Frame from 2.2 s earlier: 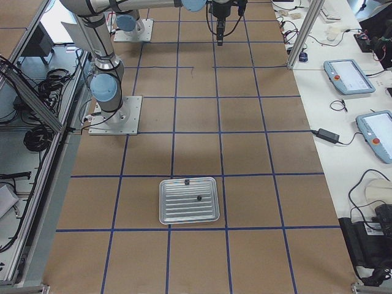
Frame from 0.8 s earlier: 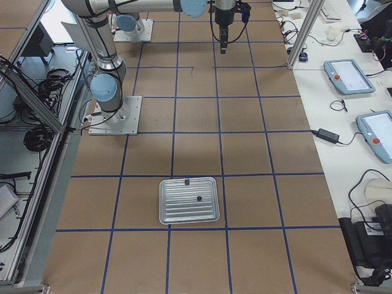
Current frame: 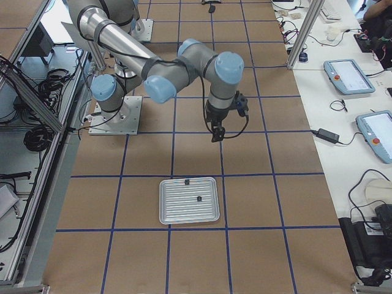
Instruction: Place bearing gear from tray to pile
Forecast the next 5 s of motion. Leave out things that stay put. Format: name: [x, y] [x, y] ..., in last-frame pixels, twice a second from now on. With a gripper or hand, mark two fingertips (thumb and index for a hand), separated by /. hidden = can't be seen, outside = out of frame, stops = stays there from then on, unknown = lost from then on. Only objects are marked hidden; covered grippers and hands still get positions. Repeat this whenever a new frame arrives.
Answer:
small black bearing gear: [199, 198] [199, 198] [199, 198] [199, 198] [199, 198] [201, 173] [203, 143] [205, 109] [208, 81] [210, 60] [211, 50]
robot's right gripper: [210, 121]/[215, 139] [202, 175]/[208, 195] [202, 188]/[206, 208] [200, 188]/[203, 207] [201, 190]/[203, 204] [201, 195]/[202, 200] [203, 176]/[203, 181] [208, 107]/[208, 111] [212, 57]/[212, 60] [215, 43]/[216, 46] [208, 54]/[209, 56]

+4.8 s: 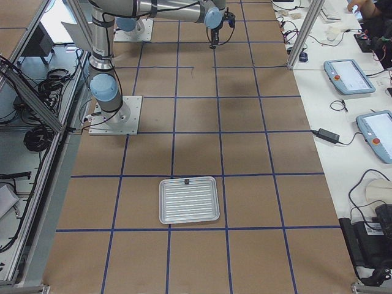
small black bearing gear: [212, 47] [209, 53] [206, 59] [203, 65] hidden hidden hidden hidden [203, 65] [205, 63] [206, 49]
person's hand: [353, 10]/[349, 9] [353, 11]/[348, 9] [353, 11]/[347, 10] [352, 12]/[347, 10] [352, 14]/[346, 12] [351, 16]/[346, 14] stops
robot's left gripper: outside outside outside outside [214, 13]/[215, 19] [209, 47]/[209, 55] [206, 52]/[206, 62] [205, 54]/[205, 64] [204, 57]/[204, 66] [205, 60]/[205, 64] [207, 55]/[207, 57]
robot's right gripper: [212, 46]/[213, 49] [205, 61]/[206, 64] [207, 56]/[210, 64] [217, 45]/[221, 56] [221, 56]/[228, 69] [211, 99]/[224, 113] [197, 152]/[215, 161] [191, 178]/[211, 180] [187, 183]/[206, 181] [184, 184]/[203, 183] [182, 184]/[200, 183]

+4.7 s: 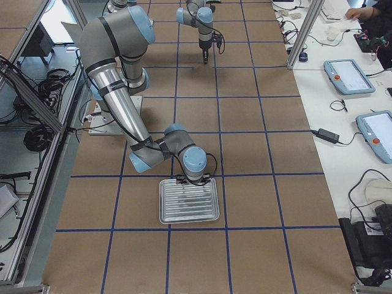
small black bearing gear: [205, 62] [206, 43] [207, 24] [204, 12] [200, 6] [199, 8] [199, 10] [199, 11] [199, 11] hidden hidden
small black bearing gear: hidden hidden hidden hidden hidden hidden [219, 120] [218, 101] [216, 73] [215, 66] [215, 66]
robot's left gripper: [206, 59]/[206, 61] [207, 52]/[207, 55] [210, 27]/[210, 29] [203, 4]/[203, 6] [201, 5]/[200, 6] [203, 2]/[203, 5] [208, 1]/[209, 4] [212, 5]/[213, 9] [212, 11]/[215, 17] [209, 17]/[213, 23] [209, 22]/[213, 28]
robot's right gripper: [184, 184]/[202, 183] [181, 184]/[198, 184] [178, 183]/[195, 182] [182, 183]/[191, 183] [185, 185]/[190, 185] [192, 177]/[197, 178] [211, 135]/[215, 137] [217, 89]/[220, 91] [214, 67]/[216, 69] [214, 62]/[216, 64] [214, 63]/[217, 66]

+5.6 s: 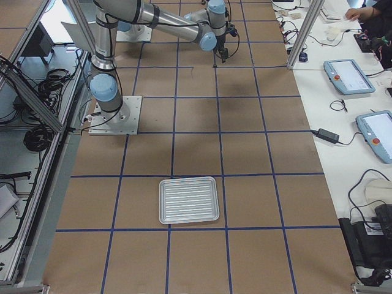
small black bearing gear: [214, 66] [214, 66] [214, 66] [215, 64] [215, 62] hidden hidden hidden [201, 12] stops
robot's left gripper: [208, 34]/[213, 40] [211, 48]/[216, 55] [214, 59]/[218, 67] [213, 63]/[216, 68] [214, 60]/[216, 63] [215, 32]/[216, 35] [209, 14]/[209, 17] [204, 10]/[204, 13] [202, 11]/[202, 13] [200, 10]/[200, 12] [201, 6]/[201, 11]
robot's right gripper: [216, 53]/[223, 62] [214, 43]/[220, 54] [218, 30]/[221, 42] stops

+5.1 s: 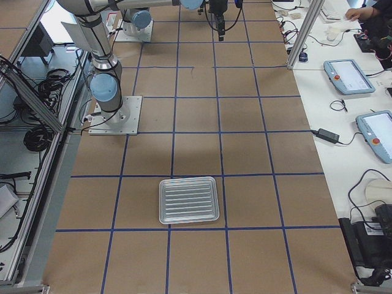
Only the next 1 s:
robot's left gripper: [202, 4]/[202, 10] outside/[210, 2] outside

